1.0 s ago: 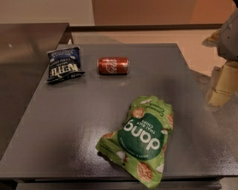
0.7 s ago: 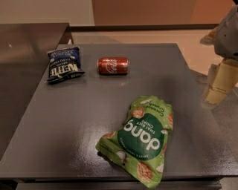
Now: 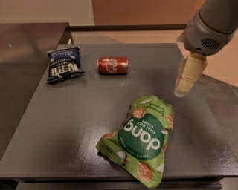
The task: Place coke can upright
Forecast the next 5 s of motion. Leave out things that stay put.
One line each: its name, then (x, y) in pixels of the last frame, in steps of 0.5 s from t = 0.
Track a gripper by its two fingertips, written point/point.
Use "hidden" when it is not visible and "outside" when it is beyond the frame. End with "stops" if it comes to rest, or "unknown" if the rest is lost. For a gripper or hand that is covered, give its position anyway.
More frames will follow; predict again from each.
red coke can: (113, 66) (113, 66) (113, 66) (113, 66) (113, 66) (113, 66) (113, 66) (113, 66) (113, 66) (117, 61) (120, 53)
robot gripper: (179, 94)/(178, 39) (163, 84)/(163, 37) (148, 75)/(149, 34) (135, 69)/(137, 32) (125, 70)/(126, 35) (119, 74)/(120, 42) (114, 79)/(115, 48) (111, 81)/(111, 54) (111, 77)/(111, 60) (114, 70)/(114, 55) (117, 61)/(118, 47)

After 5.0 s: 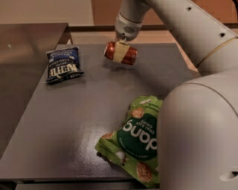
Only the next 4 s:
red coke can: (120, 53) (124, 51) (127, 53) (129, 54) (128, 56) (126, 58) (125, 61) (124, 62) (123, 63)
robot gripper: (117, 61)/(118, 47) (118, 58)/(120, 44) (120, 58)/(122, 44) (121, 58)/(122, 44) (120, 59)/(121, 45) (118, 61)/(120, 48) (118, 64)/(119, 50) (117, 65)/(118, 51) (116, 67)/(118, 53)

